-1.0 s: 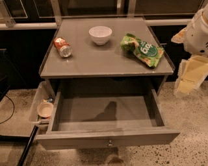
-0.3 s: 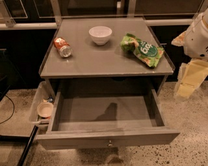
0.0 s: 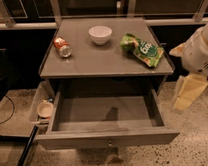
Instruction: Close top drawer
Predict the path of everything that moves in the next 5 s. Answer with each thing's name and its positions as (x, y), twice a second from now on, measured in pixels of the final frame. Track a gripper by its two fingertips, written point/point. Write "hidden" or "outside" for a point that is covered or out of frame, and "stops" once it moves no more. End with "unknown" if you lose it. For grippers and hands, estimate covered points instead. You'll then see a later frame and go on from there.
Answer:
grey wooden top drawer: (108, 113) (108, 113) (108, 113) (108, 113) (108, 113) (108, 113) (108, 113) (108, 113) (108, 113) (108, 113) (107, 109)
robot gripper with yellow fingers: (169, 53)/(175, 112) (164, 79)/(167, 129) (161, 101)/(162, 128) (158, 117)/(159, 123) (156, 122)/(156, 126) (152, 127)/(153, 130) (148, 133)/(149, 136) (144, 138)/(144, 142) (143, 140)/(143, 144) (143, 141)/(143, 144) (142, 133)/(144, 153)

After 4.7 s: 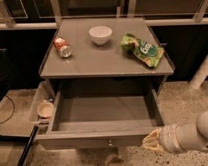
grey wooden top drawer: (108, 113) (107, 107) (107, 101) (107, 97) (106, 95) (106, 92) (106, 90) (106, 90) (106, 90) (105, 85) (105, 85)
robot gripper with yellow fingers: (143, 141)/(143, 145) (142, 128)/(145, 157) (139, 123)/(141, 147) (136, 120)/(136, 127) (138, 112)/(138, 115) (140, 105)/(140, 107) (140, 104)/(140, 106) (140, 103)/(140, 109) (141, 101)/(141, 119) (145, 89)/(144, 127) (146, 89)/(148, 129)

